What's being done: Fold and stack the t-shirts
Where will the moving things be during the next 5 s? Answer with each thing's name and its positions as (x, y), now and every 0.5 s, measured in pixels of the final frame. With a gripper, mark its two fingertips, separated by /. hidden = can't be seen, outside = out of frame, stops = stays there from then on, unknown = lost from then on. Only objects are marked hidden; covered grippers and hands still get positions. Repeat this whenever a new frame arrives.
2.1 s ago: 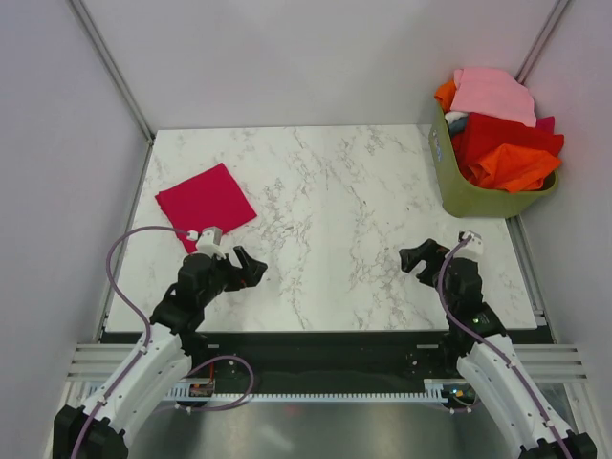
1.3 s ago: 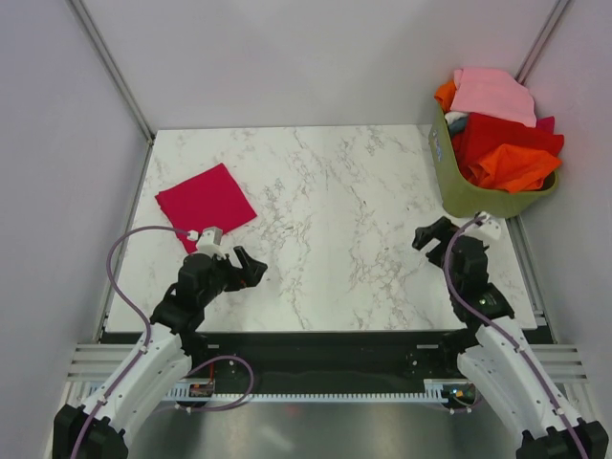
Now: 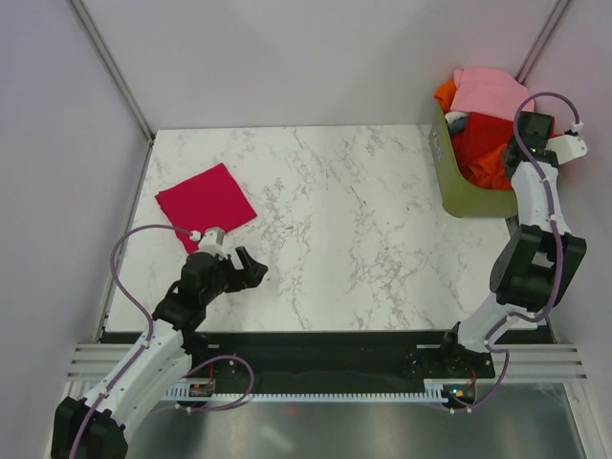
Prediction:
orange t-shirt: (510, 168) (503, 160) (448, 138) (367, 218) (346, 232) stops
folded magenta t-shirt: (206, 207) (206, 207) (206, 207) (206, 207) (206, 207) (206, 207) (206, 207) (205, 207) (191, 211) (181, 214) (181, 214)
robot's left gripper: (241, 271)/(265, 267) (241, 271)/(265, 267) (241, 271)/(265, 267) (241, 271)/(265, 267) (235, 267)/(259, 261) (249, 230)/(273, 220) (268, 192)/(287, 182) (256, 203)/(273, 190) (221, 223)/(236, 206) (228, 224)/(245, 208) (254, 240)/(270, 231)
robot's right gripper: (517, 162)/(522, 176) (523, 127)/(523, 127) (451, 56)/(451, 56) (422, 127)/(426, 141) (395, 222)/(410, 232) (368, 237)/(386, 243) (367, 220)/(387, 224) (368, 222)/(388, 226) (368, 228)/(389, 231) (386, 230)/(412, 237) (357, 243)/(375, 244)

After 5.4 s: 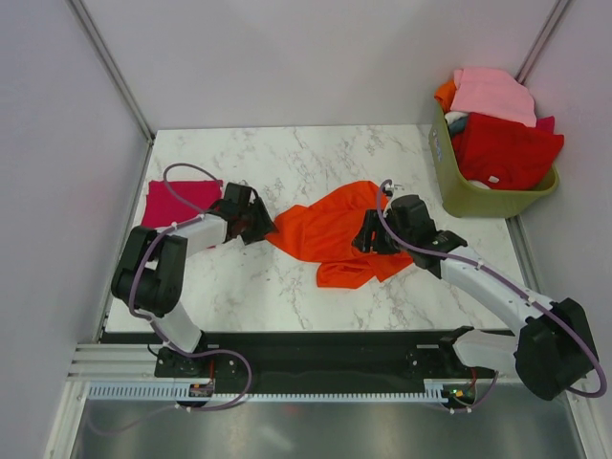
orange t-shirt: (346, 232) (334, 230) (320, 228) (259, 207) (301, 233) (363, 250) (370, 253) (370, 253) (345, 239) (324, 232) (320, 231)
robot's left gripper: (264, 237)/(277, 230) (271, 230)/(271, 230) (247, 177)/(247, 177) (238, 68)/(238, 68) (384, 130)/(384, 130) (372, 211)/(398, 206) (314, 254)/(338, 254) (317, 262)/(319, 262) (287, 224)/(287, 224) (277, 226)/(288, 223) (260, 252)/(276, 248)
robot's right gripper: (353, 243)/(370, 243) (357, 248)/(375, 248) (361, 252)/(379, 252) (362, 249)/(381, 249) (373, 243)/(393, 244) (415, 233)/(438, 241) (415, 240)/(437, 249) (414, 242)/(436, 252) (414, 246)/(434, 255) (405, 246)/(422, 253) (403, 244)/(420, 251)

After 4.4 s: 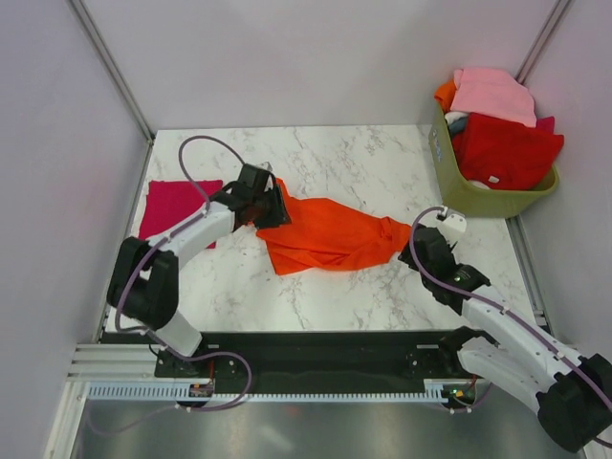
orange t-shirt: (324, 232) (320, 231) (320, 231) (320, 231) (320, 231) (320, 231) (314, 232) (308, 232) stops
robot's left gripper: (278, 224)/(289, 221) (260, 252)/(276, 248) (261, 256)/(275, 249) (263, 257)/(272, 245) (265, 259)/(271, 247) (271, 252)/(274, 246) (269, 243)/(269, 243) (255, 251)/(255, 251) stops
robot's right gripper: (405, 246)/(422, 253) (403, 244)/(420, 251) (404, 244)/(420, 251) (404, 246)/(421, 253) (405, 246)/(421, 253) (405, 246)/(422, 254) (404, 251)/(421, 258) (382, 255)/(395, 256) (376, 257)/(387, 257) (378, 256)/(388, 256) (386, 248)/(386, 248)

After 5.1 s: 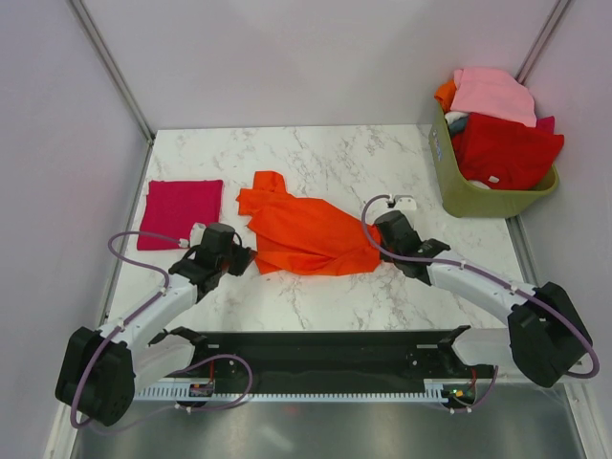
orange t-shirt: (308, 232) (312, 228) (324, 203) (346, 179) (349, 185) (344, 134) (337, 100) (332, 164) (335, 196) stops
robot's left gripper: (254, 252)/(254, 252) (249, 253)/(249, 253) (230, 173)/(230, 173) (126, 152)/(126, 152) (190, 152)/(190, 152) (209, 91)/(209, 91) (202, 83)/(202, 83) (235, 203)/(235, 203) (234, 244)/(234, 244) (229, 256)/(229, 256) (230, 232)/(230, 232)
robot's right gripper: (387, 247)/(387, 247) (413, 238)/(413, 238) (433, 159)/(433, 159) (559, 146)/(559, 146) (511, 134)/(511, 134) (454, 69)/(454, 69) (468, 74)/(468, 74) (436, 194)/(436, 194) (434, 241)/(434, 241) (434, 251)/(434, 251) (436, 221)/(436, 221)

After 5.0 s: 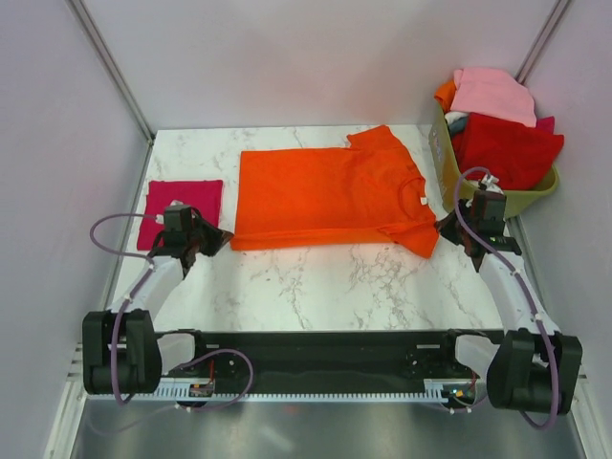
robot's left gripper: (230, 234)/(230, 234) (233, 225)/(233, 225) (240, 217)/(240, 217) (239, 219)/(239, 219) (237, 219)/(237, 219) (238, 217)/(238, 217) (238, 214)/(238, 214) (238, 210)/(238, 210) (235, 209)/(242, 199) (231, 226)/(237, 216) (237, 244)/(242, 235)
robot's right gripper: (437, 225)/(437, 225) (436, 215)/(436, 215) (429, 212)/(429, 212) (424, 204)/(424, 204) (423, 199)/(423, 199) (421, 193)/(421, 193) (419, 188)/(419, 188) (420, 184)/(420, 184) (413, 180)/(424, 183) (417, 203)/(428, 209) (417, 222)/(427, 229)

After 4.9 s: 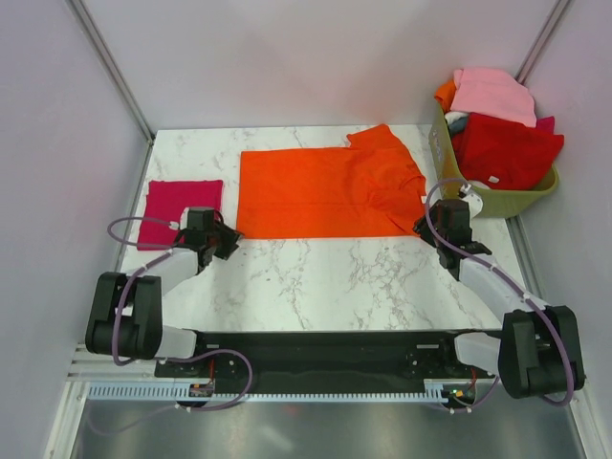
orange t-shirt: (335, 190) (335, 190) (334, 190) (331, 191) (330, 191) (330, 191) (330, 191) (330, 194) (331, 209) (331, 215) (331, 216)
robot's left gripper: (237, 244)/(242, 234) (241, 238)/(242, 235) (239, 236)/(239, 236) (233, 236)/(233, 236) (232, 236)/(232, 236) (231, 236)/(231, 236) (231, 235)/(231, 235) (230, 226)/(230, 226) (228, 241)/(228, 241) (212, 267)/(225, 247) (216, 230)/(236, 212)
robot's right gripper: (417, 222)/(427, 229) (415, 226)/(425, 236) (414, 236)/(422, 245) (426, 230)/(434, 240) (431, 223)/(440, 234) (420, 228)/(427, 237) (424, 236)/(426, 239) (430, 224)/(430, 224) (432, 248)/(432, 248) (439, 248)/(446, 257) (420, 209)/(428, 214)

